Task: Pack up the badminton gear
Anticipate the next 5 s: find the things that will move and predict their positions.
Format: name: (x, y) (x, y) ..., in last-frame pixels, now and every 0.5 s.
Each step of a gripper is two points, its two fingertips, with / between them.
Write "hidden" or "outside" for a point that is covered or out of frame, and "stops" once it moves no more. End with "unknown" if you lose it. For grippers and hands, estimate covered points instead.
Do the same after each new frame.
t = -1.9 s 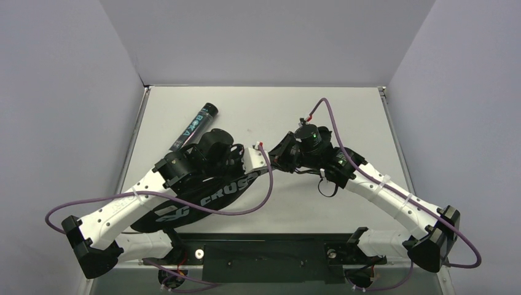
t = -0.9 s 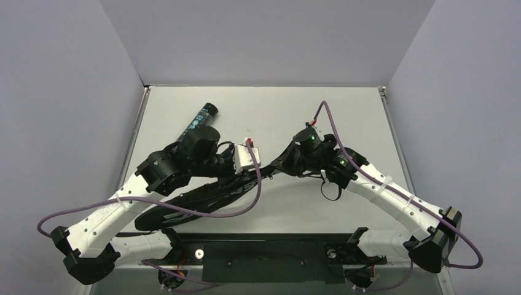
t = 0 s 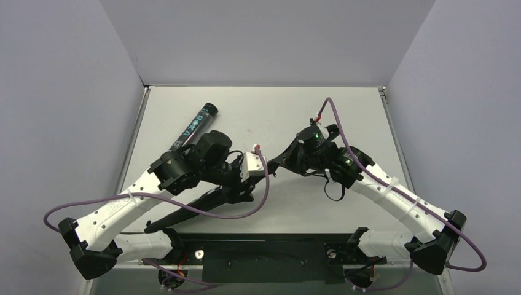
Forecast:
black Crossway racket bag: (237, 184) (236, 182) (234, 180) (232, 178) (231, 177) (232, 175) (239, 172) (242, 173) (245, 170) stops
left gripper: (247, 197)/(235, 200) (252, 187)/(244, 187) (256, 183)/(250, 182) (256, 180)/(251, 179) (255, 177)/(250, 176) (249, 171)/(244, 170) (243, 167)/(239, 166) (243, 164)/(239, 163) (243, 159)/(239, 158) stops
right gripper: (274, 161)/(276, 164) (274, 159)/(277, 163) (278, 154)/(281, 160) (278, 151)/(282, 160) (278, 149)/(282, 160) (276, 148)/(282, 160) (273, 152)/(275, 161) (268, 155)/(270, 163) (260, 156)/(262, 163) (261, 156)/(263, 161) (265, 155)/(268, 160)

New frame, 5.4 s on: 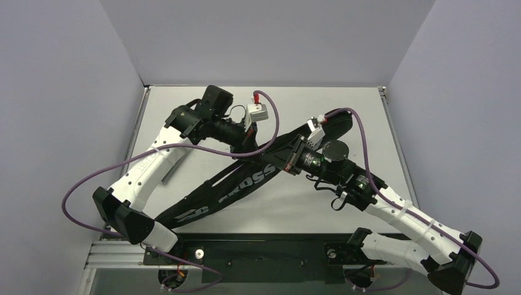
black Crossway racket bag: (248, 172) (246, 175) (247, 174) (249, 174) (249, 174) (248, 173) (248, 172) (246, 173) (242, 175) (240, 176) (240, 182)
left gripper: (246, 159)/(242, 158) (247, 164)/(243, 163) (245, 163)/(241, 162) (246, 162)/(241, 161) (245, 161)/(241, 160) (245, 160)/(241, 160) (244, 159)/(240, 159) (245, 161)/(240, 160) (244, 166)/(240, 165) (252, 169)/(249, 168) (260, 175)/(257, 175)
right gripper: (265, 154)/(268, 160) (290, 147)/(293, 152) (275, 153)/(278, 159) (263, 160)/(266, 166) (262, 159)/(265, 165) (262, 158)/(264, 164) (263, 155)/(265, 161) (273, 145)/(276, 150) (284, 134)/(287, 139) (294, 147)/(293, 160) (287, 154)/(293, 168)

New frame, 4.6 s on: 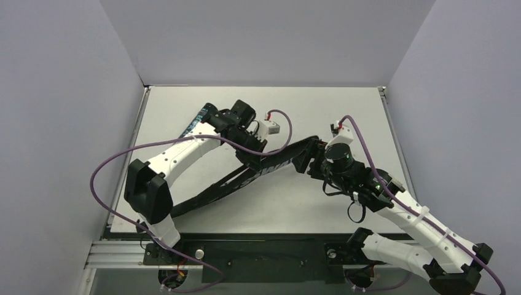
black Crossway racket bag: (240, 177) (240, 184) (238, 187) (236, 188) (232, 191) (229, 193) (226, 194) (230, 193) (232, 191) (233, 188) (233, 186)
left gripper: (256, 170)/(252, 169) (262, 177)/(258, 177) (262, 178)/(259, 178) (261, 179)/(258, 179) (259, 181)/(256, 181) (256, 185)/(253, 185) (254, 187)/(251, 187) (250, 185)/(246, 185) (250, 183)/(247, 182) (252, 180)/(248, 180) (252, 178)/(249, 177)
right gripper: (298, 152)/(296, 167) (283, 155)/(292, 169) (281, 158)/(291, 171) (285, 161)/(292, 172) (289, 165)/(293, 171) (290, 166)/(293, 171) (291, 167)/(293, 171) (286, 163)/(297, 174) (276, 166)/(291, 179) (268, 169)/(283, 180) (267, 171)/(278, 181)

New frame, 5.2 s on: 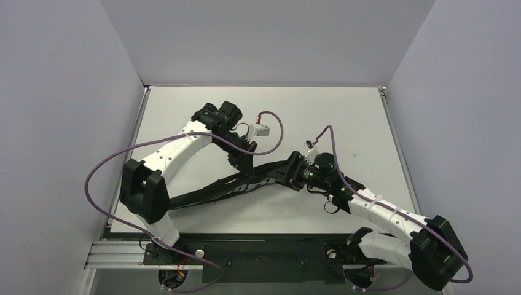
left gripper: (252, 176)/(248, 175) (251, 177)/(248, 176) (251, 177)/(248, 176) (252, 177)/(248, 176) (253, 178)/(249, 177) (253, 179)/(250, 178) (253, 179)/(250, 179) (254, 180)/(251, 180) (256, 182)/(252, 182) stops
right gripper: (268, 173)/(277, 182) (264, 169)/(271, 176) (264, 167)/(269, 173) (266, 168)/(270, 173) (267, 168)/(271, 174) (267, 170)/(272, 176) (267, 172)/(275, 180) (274, 170)/(281, 178) (274, 165)/(284, 172) (273, 165)/(282, 172) (272, 169)/(280, 175)

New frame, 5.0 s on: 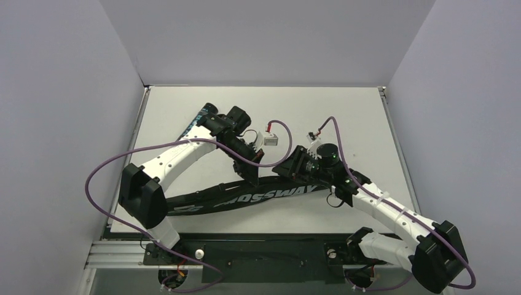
right gripper: (272, 170)/(280, 175) (269, 166)/(277, 174) (269, 165)/(275, 171) (267, 167)/(274, 173) (271, 173)/(277, 177) (270, 174)/(275, 178) (270, 174)/(274, 177) (272, 172)/(276, 176) (279, 172)/(283, 176) (290, 173)/(293, 177) (285, 167)/(299, 178)

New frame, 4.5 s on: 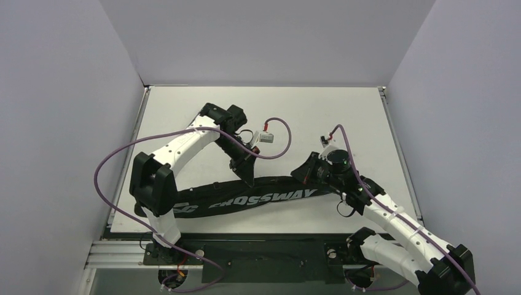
left gripper: (253, 186)/(251, 185) (255, 183)/(252, 183) (254, 172)/(251, 171) (260, 185)/(257, 184) (262, 191)/(258, 190) (264, 191)/(260, 190) (264, 191)/(260, 190) (264, 191)/(260, 190) (264, 190)/(260, 189) (262, 189)/(259, 188) (259, 188)/(256, 187)
right gripper: (291, 173)/(294, 177) (285, 167)/(300, 178) (293, 169)/(291, 184) (294, 169)/(290, 183) (293, 176)/(292, 187) (293, 181)/(294, 189) (286, 180)/(290, 187) (286, 182)/(289, 187) (290, 184)/(292, 188) (298, 185)/(300, 189) (315, 178)/(317, 183)

